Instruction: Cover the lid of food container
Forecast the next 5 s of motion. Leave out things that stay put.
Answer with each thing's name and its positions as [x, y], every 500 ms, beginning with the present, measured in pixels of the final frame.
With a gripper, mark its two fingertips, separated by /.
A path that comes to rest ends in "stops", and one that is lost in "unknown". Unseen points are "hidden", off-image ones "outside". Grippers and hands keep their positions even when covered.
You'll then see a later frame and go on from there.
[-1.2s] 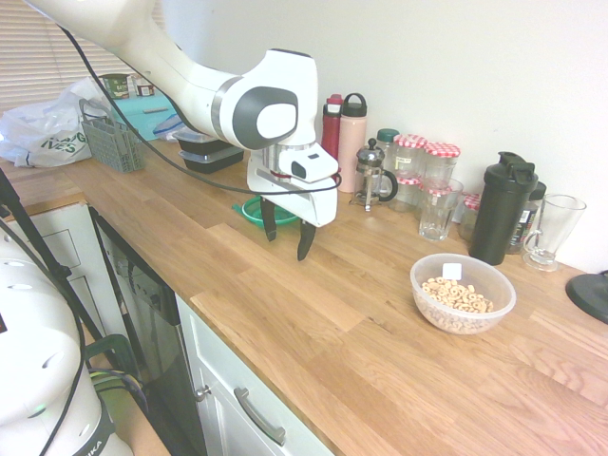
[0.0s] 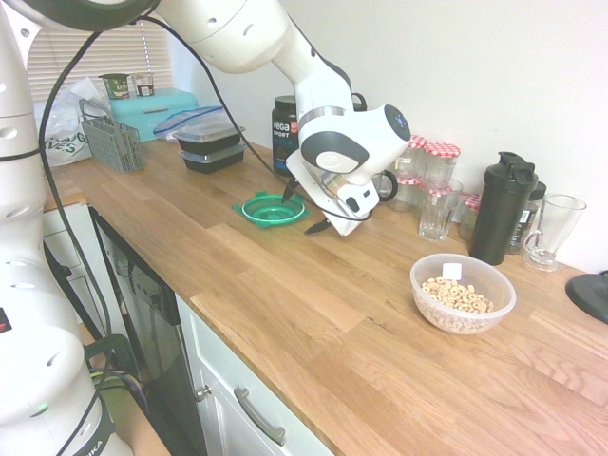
green lid with white handle: [272, 209] [270, 209] [269, 209] [264, 207] [272, 199] [295, 186] [367, 166] [441, 180] [503, 207] [532, 227] [518, 251]
gripper: [307, 230]/[286, 203] [294, 227]/[278, 199] [288, 224]/[272, 196] [281, 222]/[272, 205] [282, 217]/[278, 211] [312, 195]/[312, 195] [392, 144]/[391, 144] [460, 153]/[460, 153] [520, 166]/[519, 166] [538, 177]/[538, 177] [517, 205]/[517, 206]

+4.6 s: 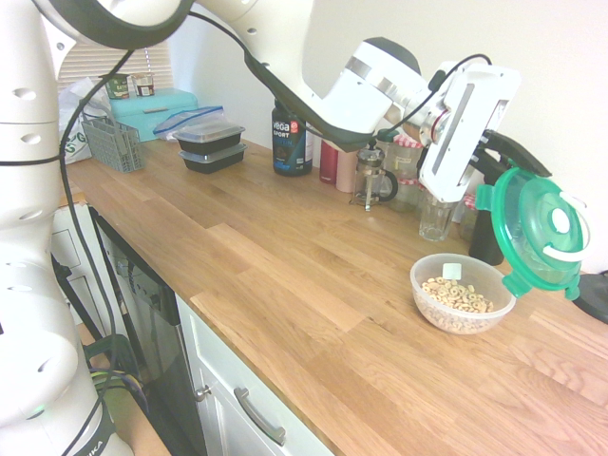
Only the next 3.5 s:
green lid with white handle: [537, 231] [514, 255] [498, 255] [487, 261] [477, 263] [471, 269] [465, 275] [461, 278]
gripper: [535, 183]/[535, 183] [515, 209]/[514, 210] [501, 211]/[501, 211] [486, 218]/[486, 218] [474, 217]/[469, 224] [448, 215]/[428, 234] [420, 206]/[382, 223] [388, 199]/[349, 194]

